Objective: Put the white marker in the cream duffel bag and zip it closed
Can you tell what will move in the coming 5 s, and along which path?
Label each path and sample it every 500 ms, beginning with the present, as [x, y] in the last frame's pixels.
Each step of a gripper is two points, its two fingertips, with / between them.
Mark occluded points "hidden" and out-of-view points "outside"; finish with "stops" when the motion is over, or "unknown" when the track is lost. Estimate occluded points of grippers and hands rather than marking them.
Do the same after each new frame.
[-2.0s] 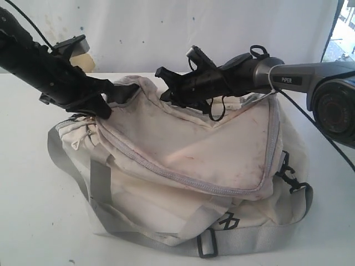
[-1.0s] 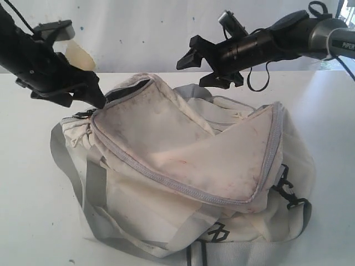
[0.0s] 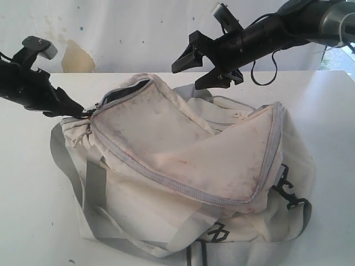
robot's left gripper: [73, 105]/[84, 113] [88, 105]/[98, 119] [103, 115]/[104, 117] [89, 100]/[90, 102] [105, 92]/[105, 95] [114, 84]/[115, 114] [102, 69]/[117, 100] [56, 81]/[78, 91] [48, 115]/[74, 117] [34, 126]/[62, 128] [51, 118]/[77, 116]
robot's right gripper: [171, 70]/[193, 85] [172, 70]/[193, 85] [172, 71]/[193, 85] [172, 77]/[192, 88] [172, 77]/[192, 88] [172, 78]/[192, 88] [171, 81]/[191, 93] [144, 92]/[165, 97] [105, 112]/[126, 102] [103, 129]/[117, 120] [110, 120]/[112, 119]

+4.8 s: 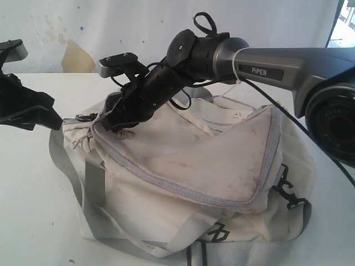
robot's left gripper: [36, 126]/[64, 127] [59, 108]/[84, 104] [89, 122]/[110, 116] [105, 128]/[107, 127] [96, 124]/[97, 123] [91, 123]/[94, 121] [77, 122]/[102, 110] [27, 121]/[31, 120] outside outside outside
robot's right gripper: [109, 127]/[111, 126] [110, 99]/[111, 98] [113, 94]/[115, 93] [117, 86]/[119, 85] [150, 62]/[151, 62] [180, 52]/[186, 51] [166, 69]/[188, 71] [237, 97]/[237, 97] [340, 147]/[340, 147] outside outside

